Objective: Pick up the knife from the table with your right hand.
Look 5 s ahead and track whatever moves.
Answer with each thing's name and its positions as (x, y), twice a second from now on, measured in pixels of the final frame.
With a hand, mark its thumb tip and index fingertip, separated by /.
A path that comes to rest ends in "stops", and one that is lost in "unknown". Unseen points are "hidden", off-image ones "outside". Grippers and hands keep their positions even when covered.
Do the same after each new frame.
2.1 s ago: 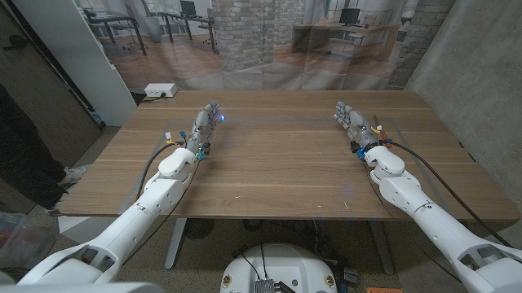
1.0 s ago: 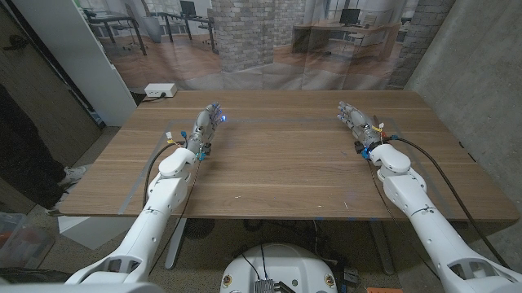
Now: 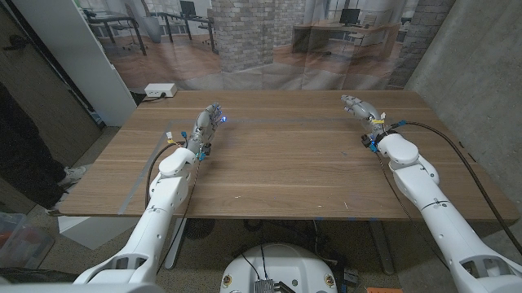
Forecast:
right robot hand: (346, 109)/(343, 97) (349, 104)/(345, 93) (350, 97)/(350, 91) (353, 95)/(354, 89) (356, 95)/(358, 87) (360, 94)/(362, 86) (365, 94)/(366, 84) (367, 94)/(370, 84) (370, 94)/(374, 84) (373, 95)/(378, 84) (376, 97)/(381, 86)

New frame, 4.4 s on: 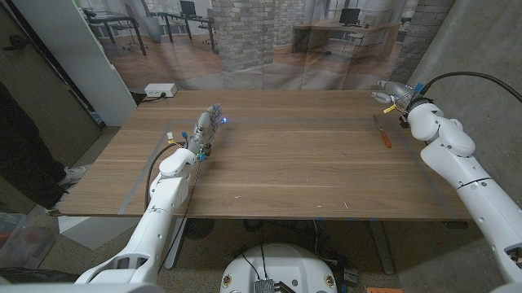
right robot hand: (373, 94)/(377, 84) (375, 97)/(381, 86) (378, 99)/(384, 88) (381, 102)/(387, 90) (383, 104)/(389, 94) (385, 107)/(391, 98) (386, 111)/(392, 103) (387, 114)/(393, 107) (388, 118)/(394, 111) (387, 122)/(394, 115) (385, 126)/(393, 120)

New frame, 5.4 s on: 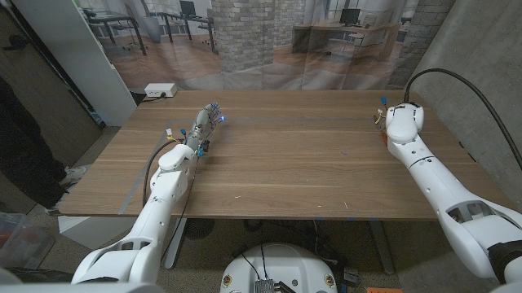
right robot hand: (384, 129)/(392, 124) (383, 133)/(391, 128) (383, 135)/(391, 130) stops

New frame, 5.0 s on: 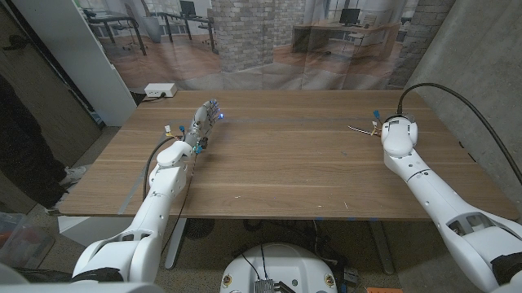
knife with red handle: (373, 133) (374, 131) (374, 126) (374, 121) (374, 117) (374, 113) (374, 108) (374, 102) (375, 97) (375, 92) (375, 88)
right robot hand: (386, 139)/(391, 134) (387, 137)/(391, 132) (387, 132)/(392, 127) (388, 127)/(393, 122) (389, 123)/(393, 117) (390, 118)/(393, 113) (390, 113)/(393, 108) (390, 108)/(393, 102) (390, 102)/(393, 97) (390, 98)/(393, 92) (390, 94)/(393, 88)

